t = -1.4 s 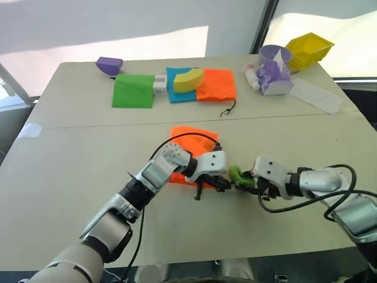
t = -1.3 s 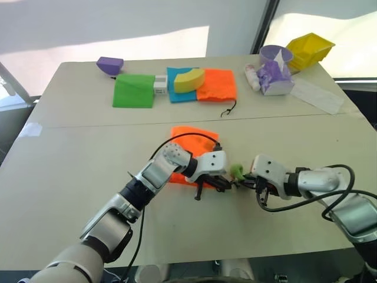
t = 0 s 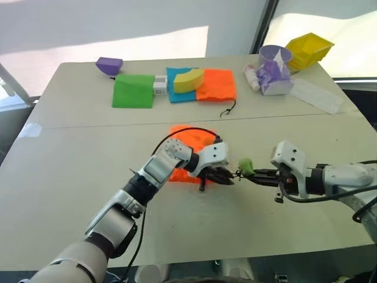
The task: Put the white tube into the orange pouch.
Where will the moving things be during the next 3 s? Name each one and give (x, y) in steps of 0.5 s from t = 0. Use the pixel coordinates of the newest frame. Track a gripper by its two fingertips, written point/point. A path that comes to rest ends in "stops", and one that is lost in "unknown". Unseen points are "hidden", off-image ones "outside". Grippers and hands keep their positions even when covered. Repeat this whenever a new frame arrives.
left gripper: (234, 176)/(234, 183) (228, 182)/(228, 186) (220, 182)/(220, 186) (206, 183)/(206, 186) (194, 182)/(193, 186) (180, 182)/(180, 185) (170, 180)/(170, 183)
right gripper: (241, 172)/(242, 176) (247, 169)/(248, 173) (252, 169)/(253, 173) stops

